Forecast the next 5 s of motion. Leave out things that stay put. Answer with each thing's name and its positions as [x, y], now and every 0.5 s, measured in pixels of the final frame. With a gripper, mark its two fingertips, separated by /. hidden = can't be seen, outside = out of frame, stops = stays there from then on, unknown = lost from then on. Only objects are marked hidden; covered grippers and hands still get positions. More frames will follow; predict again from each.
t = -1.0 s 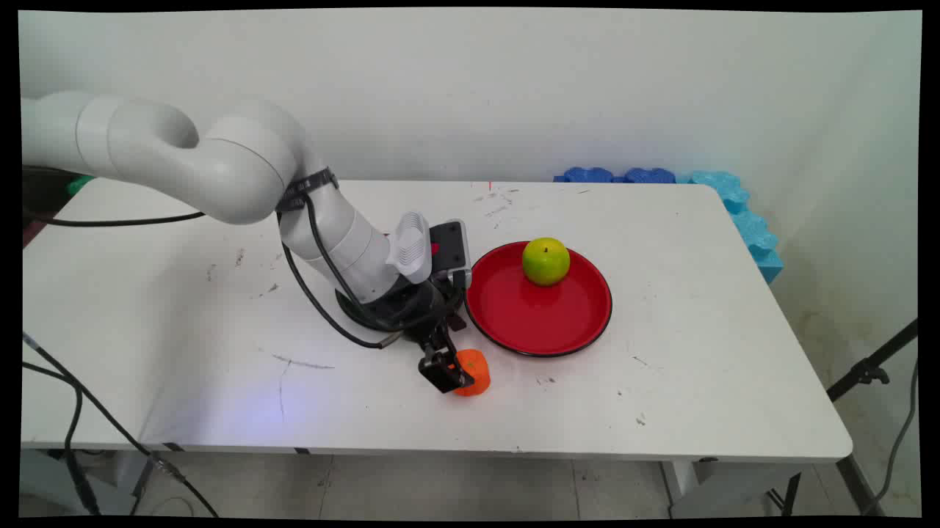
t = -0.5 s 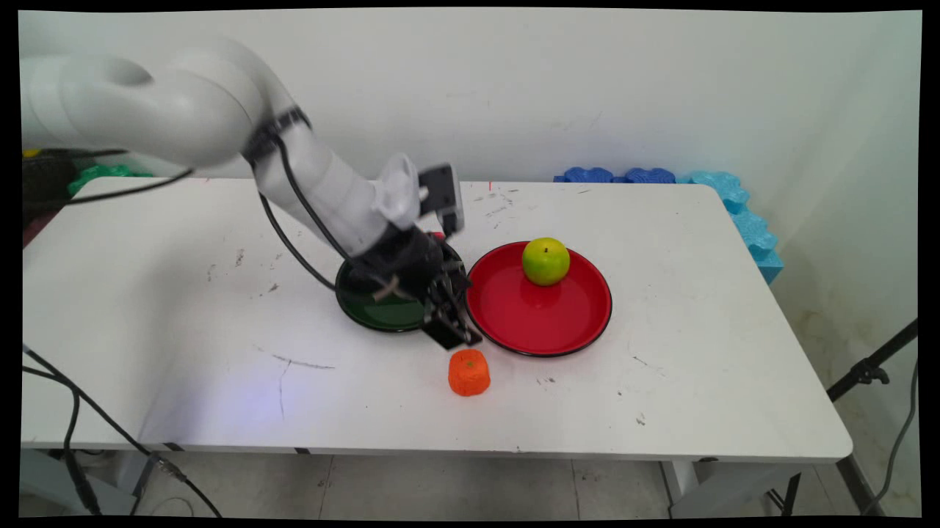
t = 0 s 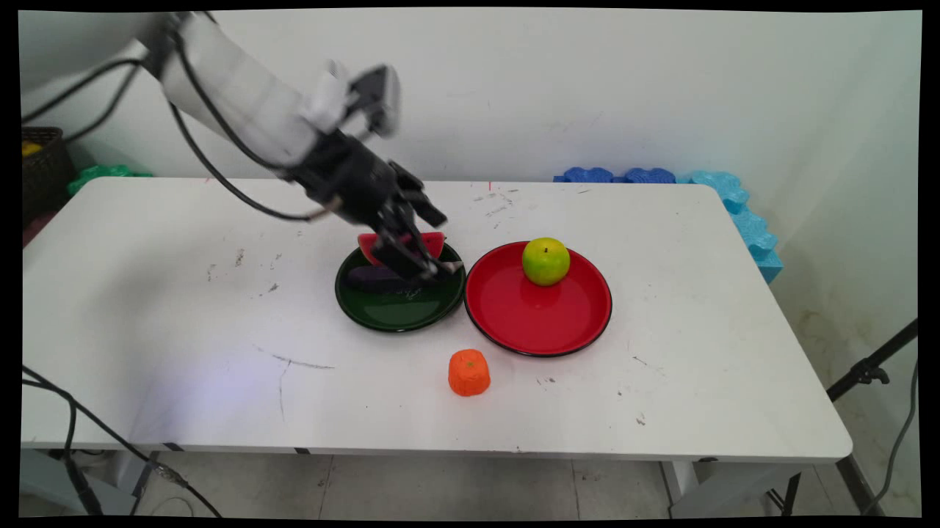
purple eggplant: [404, 274] [404, 274] [404, 274] [404, 274] [404, 274] [403, 279] [402, 289] [413, 279] [428, 286] [442, 336] [455, 383]
black robot gripper: [439, 276]/[442, 220] [402, 253]/[404, 202] [366, 230]/[366, 183] [362, 273]/[374, 227] [378, 293]/[389, 248] [392, 302]/[400, 260] [405, 304]/[407, 277] [415, 293]/[417, 268] [431, 300]/[432, 275] [445, 351]/[443, 323] [464, 400]/[458, 371]

